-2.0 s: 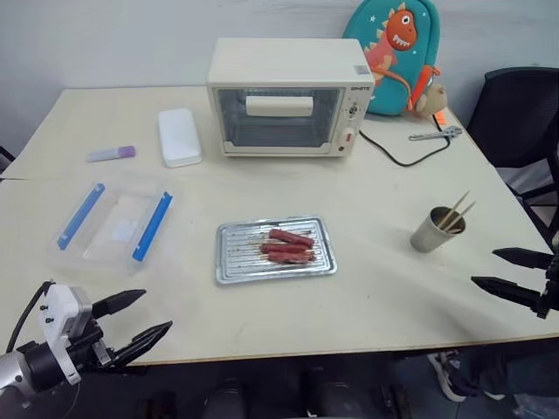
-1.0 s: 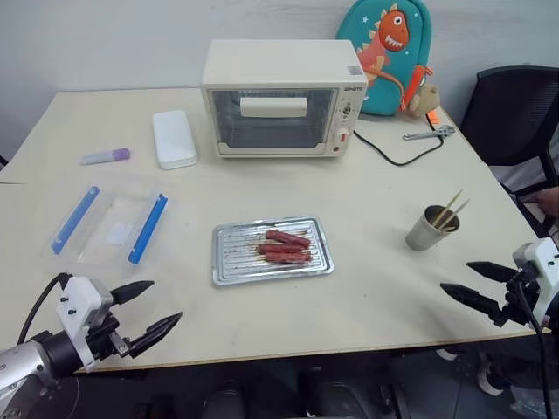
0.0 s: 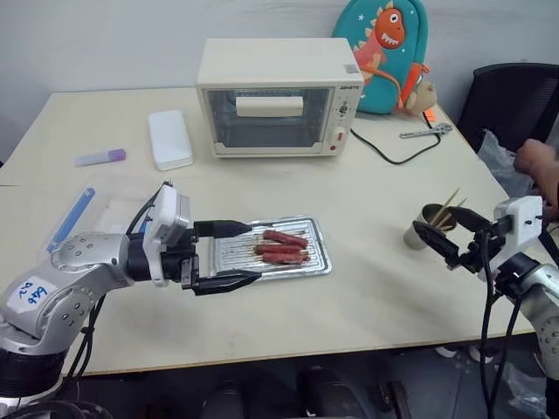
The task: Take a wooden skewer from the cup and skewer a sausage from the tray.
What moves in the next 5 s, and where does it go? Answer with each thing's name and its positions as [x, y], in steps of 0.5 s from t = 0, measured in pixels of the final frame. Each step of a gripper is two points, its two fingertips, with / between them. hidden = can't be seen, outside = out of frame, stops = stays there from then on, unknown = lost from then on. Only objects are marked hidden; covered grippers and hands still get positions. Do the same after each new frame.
wooden skewer: [443, 222] [445, 222] [441, 221] [440, 208] [445, 174] [336, 168] [322, 176] [323, 175] [326, 175] [328, 175] [326, 159]
left gripper: [252, 228]/[262, 275] [259, 229]/[267, 278] [262, 225]/[271, 274] [266, 225]/[275, 273] [271, 201]/[281, 251] [283, 176]/[304, 224] [303, 166]/[319, 196] [310, 173]/[319, 189] [316, 178]/[321, 184] [319, 178]/[323, 184] [304, 172]/[308, 177]
right gripper: [446, 207]/[412, 222] [434, 208]/[420, 216] [432, 215]/[425, 217] [457, 189]/[451, 193] [473, 140]/[467, 144] [365, 136]/[361, 140] [353, 145]/[349, 149] [354, 142]/[349, 146] [355, 141]/[350, 145] [357, 140]/[353, 144] [355, 155]/[352, 158]

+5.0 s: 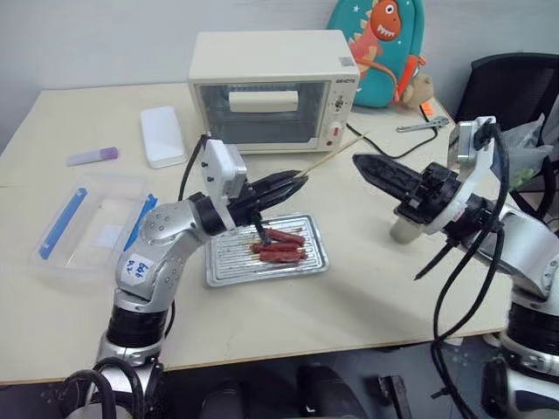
wooden skewer: [326, 159] [223, 208] [207, 232] [200, 231] [203, 230] [202, 228] [198, 227] [198, 226] [200, 225] [203, 226] [207, 226]
red sausage: [283, 256] [277, 256] [275, 257] [274, 257] [273, 257] [273, 257] [272, 257] [269, 259] [268, 259] [269, 260] [280, 246]
left gripper: [304, 172]/[308, 177] [206, 215]/[211, 221] [183, 240]/[188, 246] [180, 237]/[185, 244] [184, 236]/[188, 242] [185, 232]/[190, 238] [183, 230]/[187, 237] [183, 230]/[187, 237] [184, 229]/[188, 235] [187, 230]/[191, 236] [191, 229]/[194, 236]
right gripper: [355, 155]/[352, 158] [327, 202]/[324, 214] [285, 232]/[281, 253] [273, 247]/[270, 265] [275, 248]/[273, 264] [277, 249]/[276, 263] [282, 251]/[277, 265] [279, 254]/[275, 269] [275, 253]/[271, 267] [276, 255]/[271, 267] [287, 241]/[284, 253]

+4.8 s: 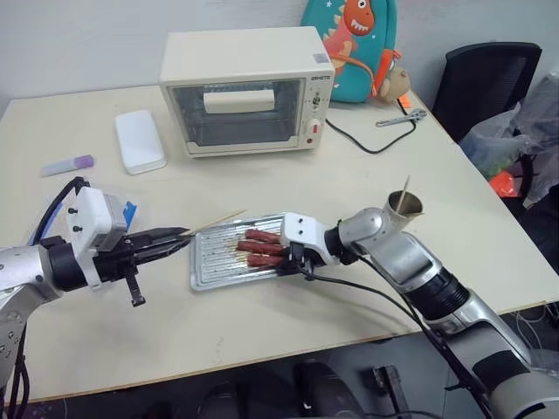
wooden skewer: [205, 226] [209, 226] [214, 225] [222, 226] [229, 227] [232, 226] [231, 224] [229, 224] [232, 223] [235, 223] [251, 220]
red sausage: [272, 261] [293, 224] [302, 213] [300, 213] [298, 212] [298, 212] [299, 213] [300, 212] [297, 211] [295, 211] [292, 211]
left gripper: [190, 230]/[193, 237] [192, 229]/[196, 236] [197, 226]/[202, 233] [204, 227]/[207, 234] [210, 227]/[213, 235] [212, 226]/[216, 234] [212, 225]/[216, 232] [210, 225]/[215, 232] [212, 224]/[217, 231] [216, 223]/[220, 230] [232, 219]/[236, 227]
right gripper: [279, 256]/[274, 268] [299, 218]/[299, 230] [307, 206]/[310, 218] [306, 206]/[309, 218] [304, 205]/[308, 217] [304, 205]/[308, 217] [305, 205]/[308, 217] [306, 204]/[308, 216] [304, 203]/[307, 215] [302, 203]/[306, 216] [298, 202]/[301, 215]

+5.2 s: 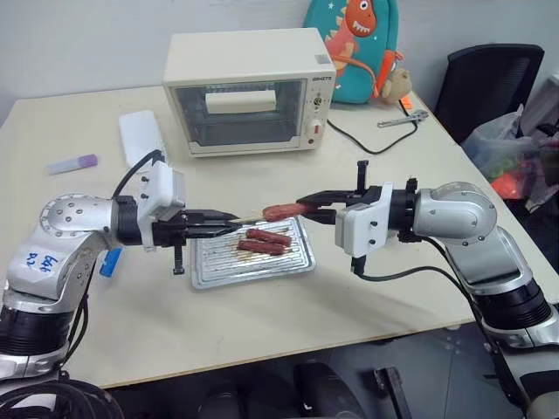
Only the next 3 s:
wooden skewer: [258, 218] [261, 217] [261, 218] [264, 218] [266, 216] [222, 214] [68, 207]
red sausage: [291, 210] [291, 210] [290, 212] [292, 214] [293, 210] [247, 205] [89, 188]
left gripper: [238, 217]/[243, 225] [242, 216]/[245, 224] [242, 217]/[245, 225] [246, 217]/[248, 224] [247, 215]/[252, 223] [204, 216]/[207, 223] [54, 219]/[61, 224]
right gripper: [296, 202]/[300, 215] [296, 202]/[300, 215] [295, 203]/[300, 216] [297, 205]/[301, 219] [296, 197]/[299, 223] [318, 173]/[315, 203] [312, 145]/[307, 197]

